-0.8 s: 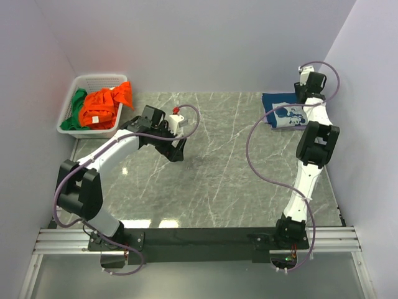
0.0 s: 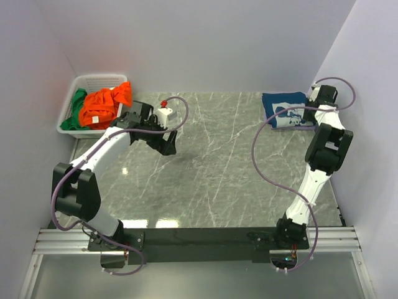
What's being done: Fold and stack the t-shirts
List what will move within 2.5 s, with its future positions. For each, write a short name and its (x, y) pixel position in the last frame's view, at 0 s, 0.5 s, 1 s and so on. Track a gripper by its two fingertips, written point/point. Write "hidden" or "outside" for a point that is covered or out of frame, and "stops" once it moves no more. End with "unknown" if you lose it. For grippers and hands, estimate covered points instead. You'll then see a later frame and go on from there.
robot's left gripper: (163, 143)/(176, 152) (163, 142)/(176, 151) (163, 143)/(176, 152) (165, 141)/(178, 149) (161, 137)/(175, 144) (137, 113)/(156, 118)
robot's right gripper: (305, 119)/(306, 119) (306, 110)/(308, 110) (304, 96)/(306, 96) (303, 100)/(305, 99) (305, 100)/(314, 97) (289, 79)/(307, 74)

